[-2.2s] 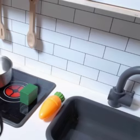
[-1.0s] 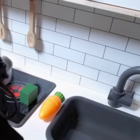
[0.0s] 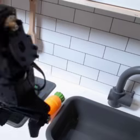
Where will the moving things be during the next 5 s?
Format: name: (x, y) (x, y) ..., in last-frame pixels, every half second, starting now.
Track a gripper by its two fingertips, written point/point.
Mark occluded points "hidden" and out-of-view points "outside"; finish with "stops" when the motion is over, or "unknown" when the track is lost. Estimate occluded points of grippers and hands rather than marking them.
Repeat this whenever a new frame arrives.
orange toy carrot: (52, 106) (52, 106) (52, 106) (52, 106) (52, 106) (52, 106) (51, 105) (50, 106) (47, 100) (43, 91) (37, 79)
gripper: (11, 122)/(37, 130) (27, 109)/(52, 116) (36, 100)/(59, 107) (44, 97)/(64, 103) (48, 89)/(66, 95) (48, 94)/(66, 99) (44, 104)/(61, 109) (46, 107)/(57, 111) (45, 104)/(57, 108) (41, 93)/(53, 97) (35, 80)/(47, 83)

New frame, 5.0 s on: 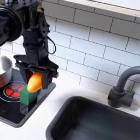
orange toy carrot: (37, 79) (30, 71) (22, 67) (19, 65) (18, 66) (16, 75) (13, 83) (11, 87) (10, 90) (11, 90) (14, 91)
green block: (29, 94) (29, 94) (29, 94) (29, 94) (29, 94) (29, 95) (30, 95) (30, 95) (30, 95) (31, 96) (34, 96)
gripper: (35, 80)/(47, 83) (27, 72)/(40, 75) (19, 69)/(32, 71) (16, 66)/(28, 68) (14, 65)/(26, 67) (13, 77)/(25, 80) (11, 84)/(22, 86) (5, 88)/(19, 91) (3, 90)/(20, 94) (5, 87)/(22, 91) (12, 85)/(25, 90)

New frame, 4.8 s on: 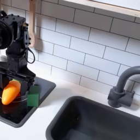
orange toy carrot: (12, 91) (17, 92) (20, 93) (20, 93) (20, 93) (17, 91) (16, 91) (17, 91) stops
green block: (34, 96) (34, 96) (34, 96) (34, 96) (35, 96) (37, 97) (39, 97) (40, 97) (43, 98) (44, 99) (44, 99)
gripper: (9, 85)/(25, 91) (17, 86)/(22, 87) (22, 86)/(22, 86) (22, 89)/(22, 89) (25, 91)/(25, 91) (30, 92)/(30, 92) (31, 92)/(31, 92) (30, 93)/(30, 93) (34, 93)/(34, 93) (34, 91)/(34, 91) (34, 94)/(34, 94)

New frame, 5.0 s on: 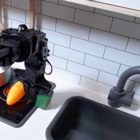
green block: (44, 99) (47, 100) (48, 100) (48, 101) (48, 101) (48, 101) (50, 101) stops
gripper: (34, 94)/(34, 94) (37, 98)/(37, 98) (38, 100)/(38, 100) (37, 100)/(37, 100) (37, 95)/(37, 95) (39, 94)/(39, 94) (43, 94)/(43, 94) (41, 93)/(41, 93) (48, 87)/(48, 87) (52, 86)/(59, 89) (47, 89)/(65, 95)

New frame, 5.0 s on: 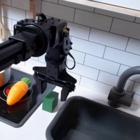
green block: (50, 101) (51, 102) (52, 102) (53, 103) (53, 103) (51, 101) (45, 96) (41, 90) (36, 85) (33, 78) (30, 72)
gripper: (47, 89)/(65, 95) (46, 93)/(63, 99) (45, 96)/(62, 101) (51, 99)/(62, 102) (51, 101)/(59, 104) (51, 97)/(60, 100) (45, 92)/(55, 96) (41, 86)/(51, 90) (38, 80)/(48, 83) (37, 73)/(47, 76) (29, 65)/(39, 68)

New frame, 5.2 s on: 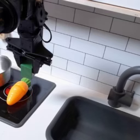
green block: (28, 69) (23, 66) (18, 63) (15, 63) (14, 67) (22, 74) (29, 82) (36, 89) (38, 92) (38, 89) (37, 87)
gripper: (27, 64)/(37, 67) (22, 62)/(32, 65) (16, 57)/(25, 60) (13, 57)/(22, 59) (13, 62)/(22, 65) (21, 69)/(30, 73) (31, 78)/(40, 82) (37, 86)/(46, 89) (38, 89)/(47, 92) (35, 85)/(44, 88) (36, 82)/(45, 86)

